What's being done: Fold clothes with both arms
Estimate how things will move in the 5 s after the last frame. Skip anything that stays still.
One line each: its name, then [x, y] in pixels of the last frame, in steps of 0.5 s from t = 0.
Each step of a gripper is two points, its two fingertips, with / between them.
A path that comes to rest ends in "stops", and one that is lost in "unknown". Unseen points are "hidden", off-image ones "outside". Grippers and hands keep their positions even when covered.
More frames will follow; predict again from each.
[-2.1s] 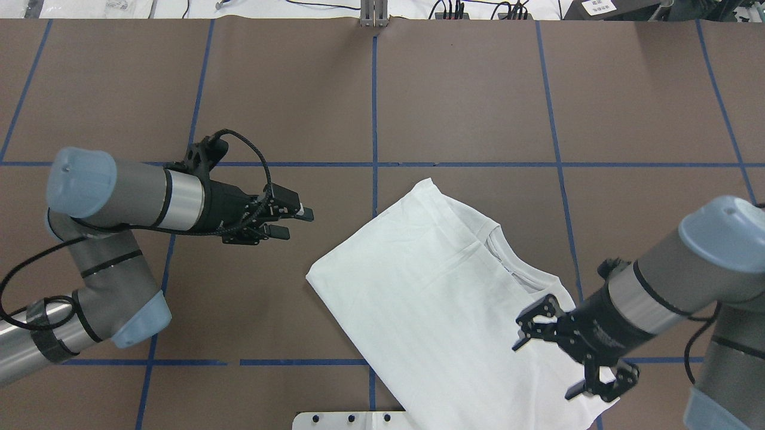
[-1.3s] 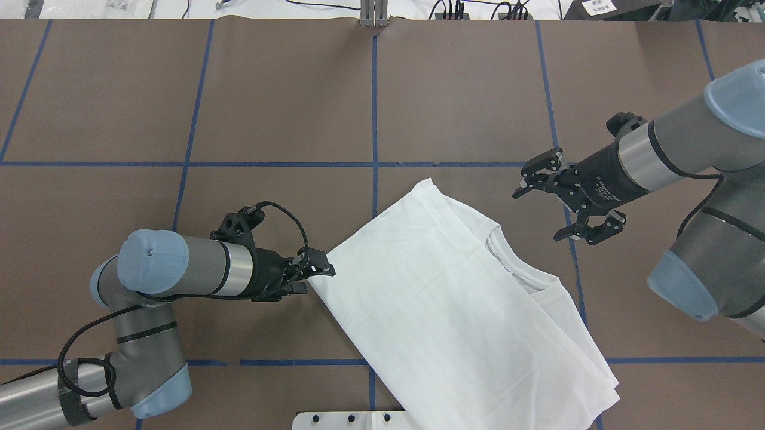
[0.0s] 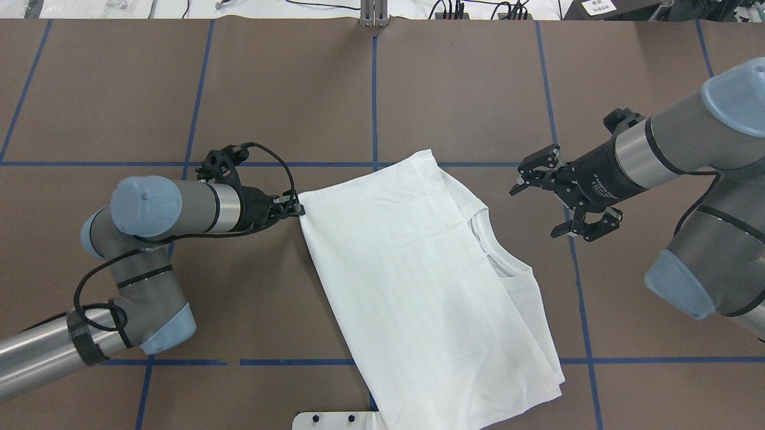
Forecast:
white T-shirt: [428, 290] [388, 235] [375, 214] stops
robot's left gripper: [303, 207]/[303, 207] [308, 112]/[308, 112] [305, 89]/[311, 86] [278, 96]/[297, 85] stops
robot's right gripper: [512, 194]/[550, 232] [488, 199]/[524, 233] [461, 231]/[497, 263] [426, 271]/[457, 307] [418, 284]/[446, 321] [423, 289]/[451, 324] [426, 297]/[453, 331] [428, 303]/[455, 336] [431, 309]/[455, 339] [432, 312]/[450, 336] [438, 320]/[441, 324]

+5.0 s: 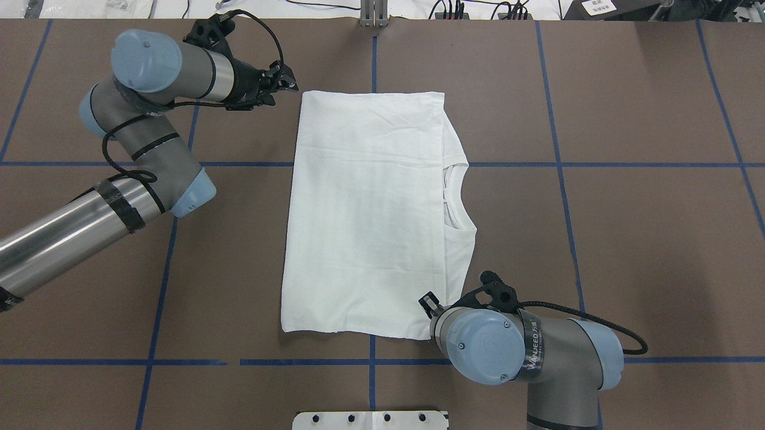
white T-shirt: [373, 214] [375, 217] [377, 220] [379, 222] [380, 224] [380, 224] [380, 224] [380, 239] [376, 263] [379, 224] [377, 208]
robot's left gripper: [275, 100]/[296, 88] [280, 127]/[301, 112] [283, 248]/[304, 233] [270, 328]/[292, 314] [284, 338]/[304, 325] [290, 346]/[305, 336] [302, 346]/[303, 345] [300, 373]/[300, 373] [307, 382]/[308, 381] [318, 255]/[318, 255] [286, 184]/[286, 183]
robot's right gripper: [438, 320]/[441, 324] [440, 321]/[442, 323] [447, 322]/[449, 325] [450, 326]/[452, 329] [451, 324]/[453, 327] [451, 323]/[453, 326] [451, 323]/[453, 326] [463, 332]/[465, 335] [473, 330]/[475, 334] [457, 214]/[459, 217] [424, 146]/[426, 149]

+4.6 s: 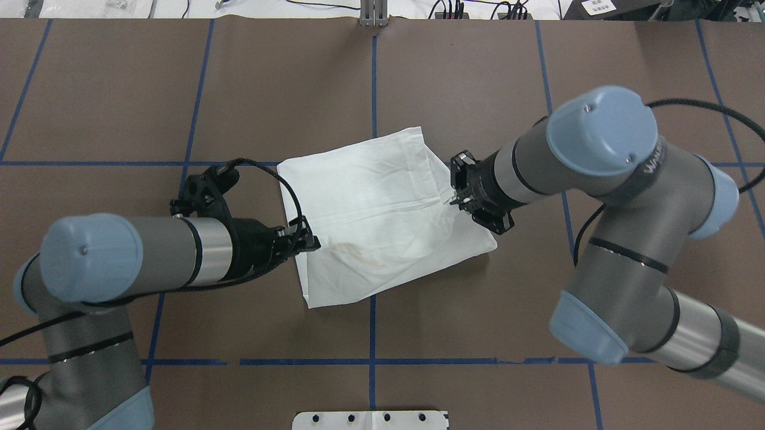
white T-shirt: [380, 216] [377, 206] [373, 197] [371, 191] stops
robot's left gripper: [313, 235]/[313, 234] [282, 177]/[283, 176] [274, 126]/[280, 123] [241, 119]/[263, 110] [156, 104]/[179, 103] [23, 72]/[47, 81] outside outside outside outside outside
robot's right gripper: [453, 195]/[455, 198] [419, 140]/[421, 142] [415, 101]/[424, 111] [460, 56]/[492, 83] [560, 55]/[599, 74] [711, 62]/[754, 68] outside outside outside [764, 114]/outside [753, 118]/outside

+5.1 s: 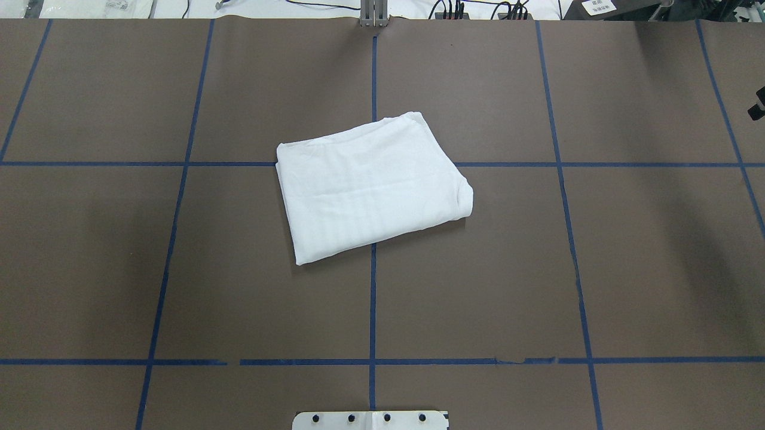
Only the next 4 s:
robot's right gripper: [752, 117]/outside [753, 114]/outside outside outside outside outside stops

